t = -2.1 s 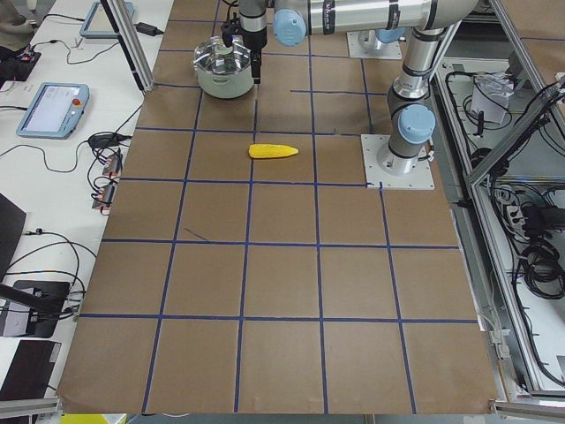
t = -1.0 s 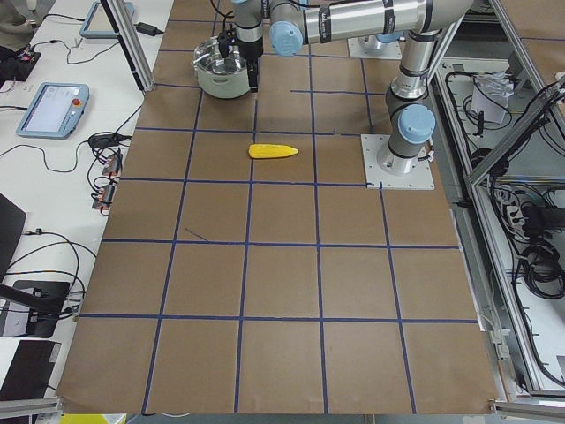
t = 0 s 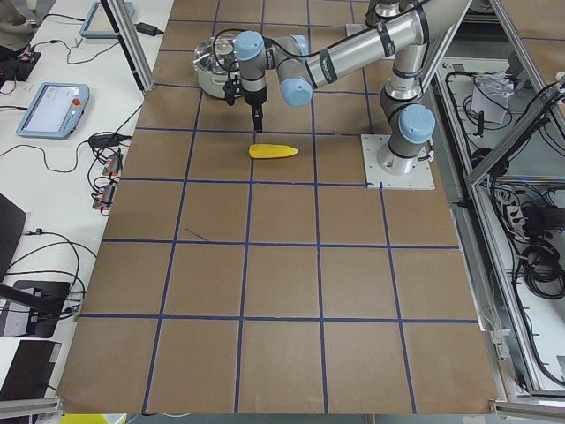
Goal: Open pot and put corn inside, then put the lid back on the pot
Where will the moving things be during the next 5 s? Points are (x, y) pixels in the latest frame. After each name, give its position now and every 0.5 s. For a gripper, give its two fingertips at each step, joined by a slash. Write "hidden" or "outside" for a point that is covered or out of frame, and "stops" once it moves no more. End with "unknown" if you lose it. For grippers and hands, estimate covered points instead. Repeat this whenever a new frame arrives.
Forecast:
yellow corn cob: (272, 151) (272, 151) (272, 150) (272, 150) (272, 150) (272, 150) (271, 148) (270, 143) (261, 122) (247, 93) (235, 65)
glass pot lid: (222, 54) (222, 54) (222, 54) (222, 54) (222, 54) (222, 49) (219, 32) (218, 12) hidden hidden hidden
left gripper: outside outside outside (218, 52)/(219, 43) (220, 49)/(221, 44) (218, 44)/(219, 39) (215, 34)/(216, 29) outside outside outside outside
right gripper: (259, 132)/(259, 124) (261, 140)/(262, 131) (264, 148)/(265, 139) (267, 155)/(268, 145) (267, 156)/(268, 147) (268, 157)/(268, 147) (267, 155)/(268, 146) (266, 148)/(266, 141) (257, 126)/(257, 120) (244, 96)/(244, 90) (231, 69)/(231, 62)

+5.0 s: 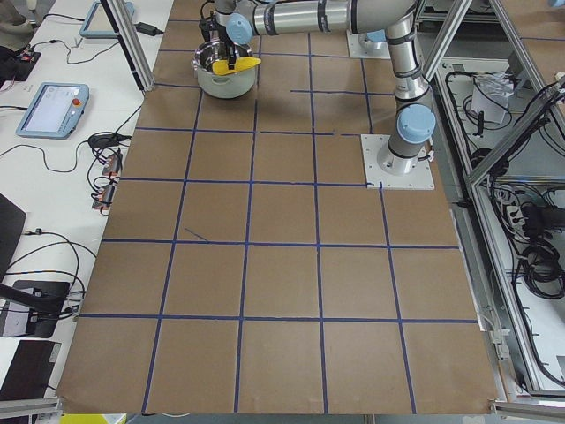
yellow corn cob: (235, 65) (232, 61) (230, 58) (228, 55) (225, 55) (224, 63) (222, 68) stops
right gripper: (231, 69)/(231, 63) (229, 65)/(229, 59) (227, 60)/(227, 55) (223, 58)/(224, 53) (221, 57)/(221, 52) (220, 59)/(221, 52) (223, 68)/(224, 60) (232, 75)/(233, 67) (239, 77)/(240, 69) (245, 78)/(246, 70) (248, 72)/(248, 64)

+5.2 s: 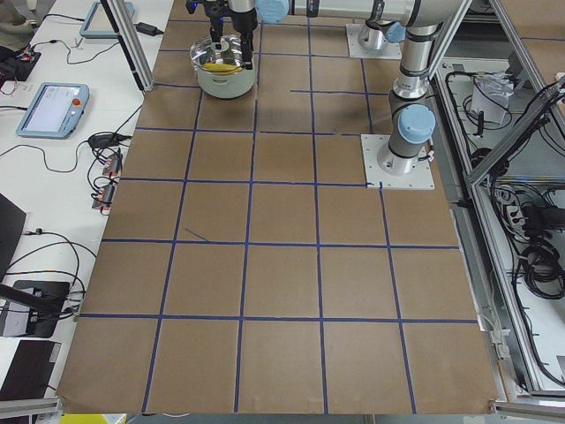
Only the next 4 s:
right gripper: (249, 69)/(249, 61) (249, 71)/(249, 64) (250, 73)/(250, 65) (248, 74)/(248, 66) (247, 74)/(247, 66) (248, 77)/(248, 69) stops

